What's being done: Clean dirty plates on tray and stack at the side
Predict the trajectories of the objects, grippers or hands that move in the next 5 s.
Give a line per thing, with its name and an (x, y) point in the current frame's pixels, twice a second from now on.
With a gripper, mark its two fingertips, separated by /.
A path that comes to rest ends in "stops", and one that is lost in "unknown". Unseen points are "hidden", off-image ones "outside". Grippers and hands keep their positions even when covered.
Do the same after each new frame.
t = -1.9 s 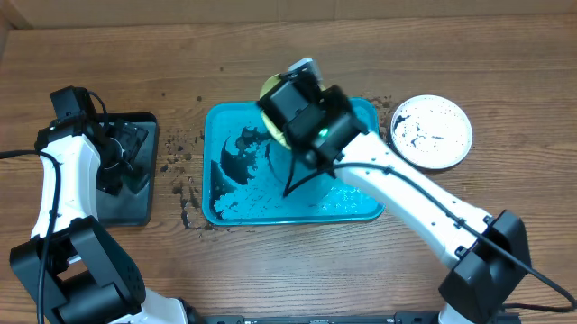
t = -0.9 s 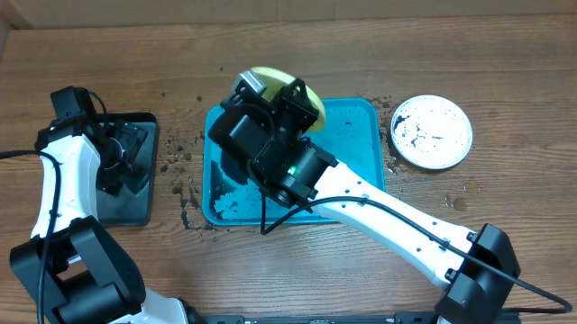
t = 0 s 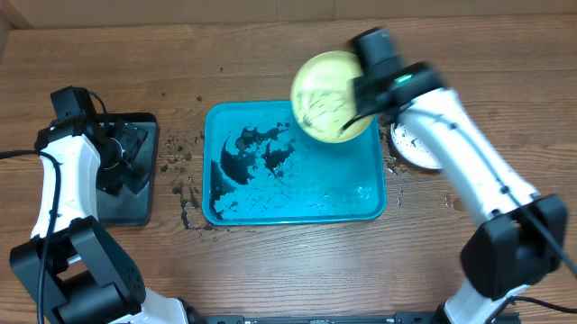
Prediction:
yellow plate: (333, 96) (443, 96) (432, 131) stops
robot's right gripper: (381, 92)/(381, 92) (483, 118)/(483, 118) (459, 125)/(479, 141) (367, 107)/(392, 115) (341, 92)/(376, 100) (340, 85)/(375, 92) (339, 83)/(375, 90) (340, 84)/(375, 91) (340, 82)/(375, 89) (379, 66)/(419, 75) (416, 107)/(466, 117)

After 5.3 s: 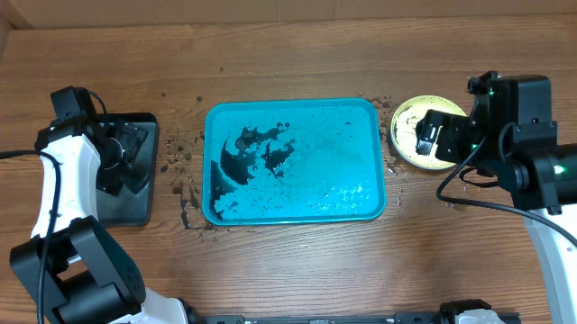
robot's left gripper: (121, 182)/(140, 142) (122, 182)/(140, 142) (126, 180)/(146, 141) (126, 179)/(146, 141) (126, 179)/(146, 141) (126, 179)/(146, 141) (126, 179)/(146, 141) (139, 168)/(171, 138) (140, 149)/(189, 135) (146, 187)/(194, 177) (139, 188)/(190, 180)
robot's right gripper: (418, 128)/(469, 139) (418, 141)/(469, 151) (438, 138)/(483, 147) (423, 178)/(465, 176) (425, 182)/(471, 179) (429, 181)/(476, 179) stops

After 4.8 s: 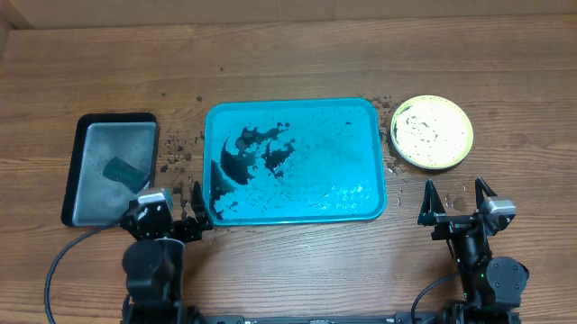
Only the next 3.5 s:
robot's right gripper: (429, 181)/(476, 179) (429, 181)/(476, 179) (429, 181)/(476, 179) (429, 181)/(476, 179) (429, 181)/(476, 179) (428, 181)/(475, 179) (414, 185)/(460, 178) (414, 185)/(460, 178)

